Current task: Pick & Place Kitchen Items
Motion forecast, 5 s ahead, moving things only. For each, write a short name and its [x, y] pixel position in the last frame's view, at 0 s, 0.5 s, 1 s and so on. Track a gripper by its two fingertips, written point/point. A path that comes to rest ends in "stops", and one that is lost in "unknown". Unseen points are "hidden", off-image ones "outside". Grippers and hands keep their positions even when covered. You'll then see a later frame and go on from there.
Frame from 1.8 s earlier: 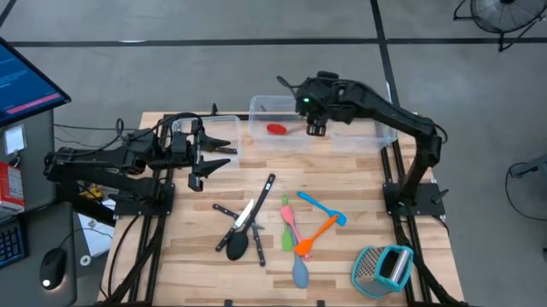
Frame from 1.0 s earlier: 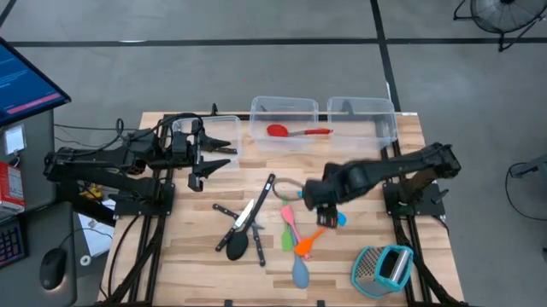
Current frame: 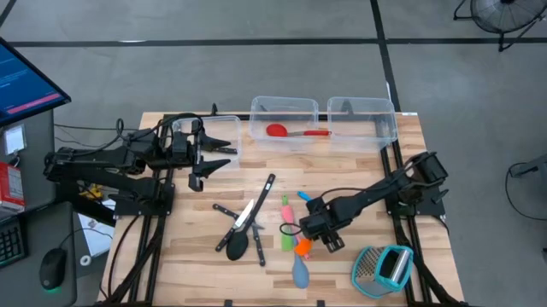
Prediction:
orange spatula: [315, 235] [314, 231] [310, 210] [319, 175] [336, 122] [356, 112] [357, 115] [357, 120] [355, 127] [354, 133] [354, 134]
robot's left gripper: [230, 144]/[230, 159] [230, 144]/[230, 159] [225, 149]/[226, 157] [211, 156]/[211, 156] [212, 161]/[212, 161] [214, 165]/[214, 165] stops
robot's right gripper: [322, 237]/[316, 224] [321, 230]/[320, 229] [310, 217]/[310, 215] [313, 177]/[313, 175] [332, 123]/[332, 122] [354, 114]/[355, 113] [361, 119]/[362, 118] [360, 124]/[361, 123] [359, 126]/[362, 123] [350, 118]/[356, 109] [337, 155]/[342, 146]

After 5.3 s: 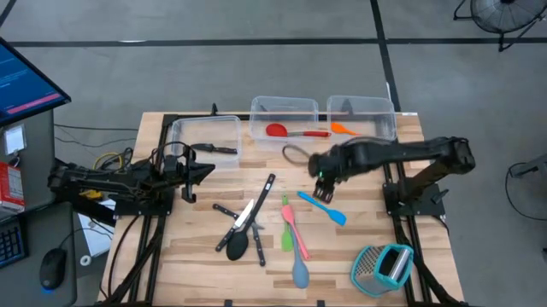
bright blue spatula: [323, 208] [323, 208] [323, 208] [323, 208] [323, 208] [323, 207] [320, 200] [315, 182] [342, 116] [357, 113] [360, 123]
robot's right gripper: [318, 184]/[323, 173] [328, 211]/[333, 201] [332, 219]/[338, 205] [334, 221]/[340, 207] [336, 220]/[341, 208] [337, 217]/[339, 212] [336, 213]/[337, 210] [328, 193]/[330, 190] [349, 131]/[351, 129] [369, 124]/[371, 122] [377, 127]/[379, 124]

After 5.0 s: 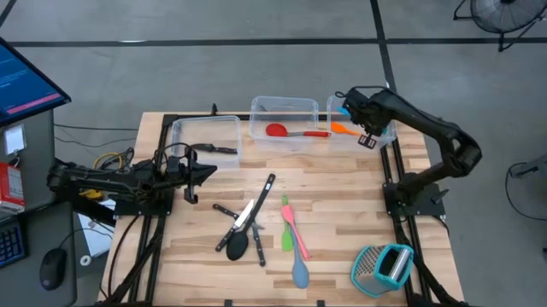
bright blue spatula: [360, 123] [360, 127] [361, 131] stops
robot's left gripper: [217, 168]/[217, 168] [220, 170]/[220, 170] [220, 169]/[220, 170] [213, 166]/[213, 166] [209, 180]/[209, 180] [213, 183]/[213, 183] [213, 177]/[213, 177] [214, 177]/[214, 177] [214, 177]/[214, 177] [216, 179]/[216, 179] [218, 179]/[218, 180]
robot's right gripper: [377, 127]/[379, 124] [380, 129]/[381, 126] [375, 132]/[379, 123] [368, 127]/[375, 115] [335, 133]/[342, 121] [308, 164]/[316, 153] [293, 204]/[301, 193] [285, 216]/[293, 206] [281, 224]/[292, 210] [285, 221]/[294, 211] [287, 219]/[292, 214]

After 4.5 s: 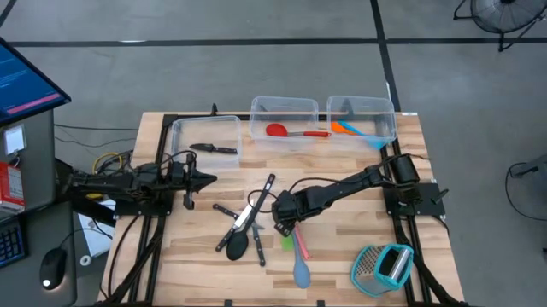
pink spatula: [296, 229] [299, 229] [302, 228] [303, 227] [303, 225] [303, 214] [307, 181] [313, 144] [321, 123] [332, 113] [348, 107]
grey-blue spoon: [298, 257] [304, 255] [310, 253] [314, 248] [318, 243] stops
robot's left gripper: [216, 179]/[216, 179] [218, 179]/[218, 180] [218, 179]/[218, 179] [217, 179]/[217, 179] [217, 179]/[217, 179] [217, 179]/[217, 179] [218, 179]/[218, 179] [219, 179]/[219, 179] [219, 179]/[219, 179] [216, 177]/[216, 177] [198, 161]/[198, 161]
robot's right gripper: [285, 221]/[294, 211] [287, 219]/[292, 214] [288, 221]/[292, 215] [290, 217]/[290, 217] [291, 216]/[291, 215] [288, 206]/[288, 206] [284, 176]/[284, 176] [300, 129]/[300, 129] [317, 104]/[317, 104] [324, 102]/[324, 102] [338, 95]/[338, 95]

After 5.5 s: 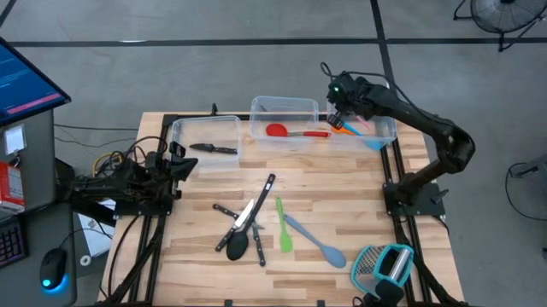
pink spatula: [350, 110] [353, 119] [354, 122] [352, 121] [351, 121] [350, 121] [349, 120] [348, 120] [347, 120] [345, 122] [342, 125]
robot's left gripper: [197, 161]/[197, 161] [197, 160]/[197, 161] [205, 163]/[205, 163] [206, 164]/[206, 164] [201, 155]/[201, 155] [196, 139]/[196, 140] [194, 140]/[195, 140] [207, 182]/[207, 182] [212, 189]/[212, 189] stops
robot's right gripper: [342, 103]/[342, 103] [343, 113]/[343, 113] [343, 114]/[343, 114] [338, 113]/[338, 113] [338, 113]/[338, 113] stops

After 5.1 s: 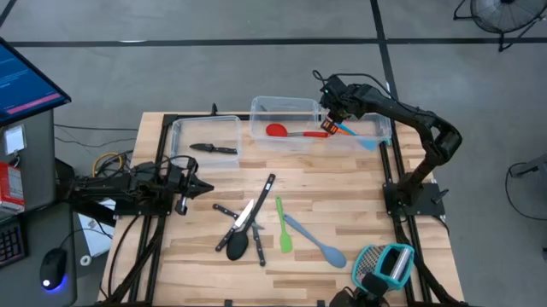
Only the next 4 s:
robot's right gripper: [334, 115]/[336, 112] [332, 105]/[338, 98] [328, 121]/[336, 112] [320, 188]/[326, 179] [304, 231]/[310, 218] [289, 229]/[293, 216] [286, 226]/[291, 214] [290, 222]/[292, 216] [289, 214]/[290, 214]

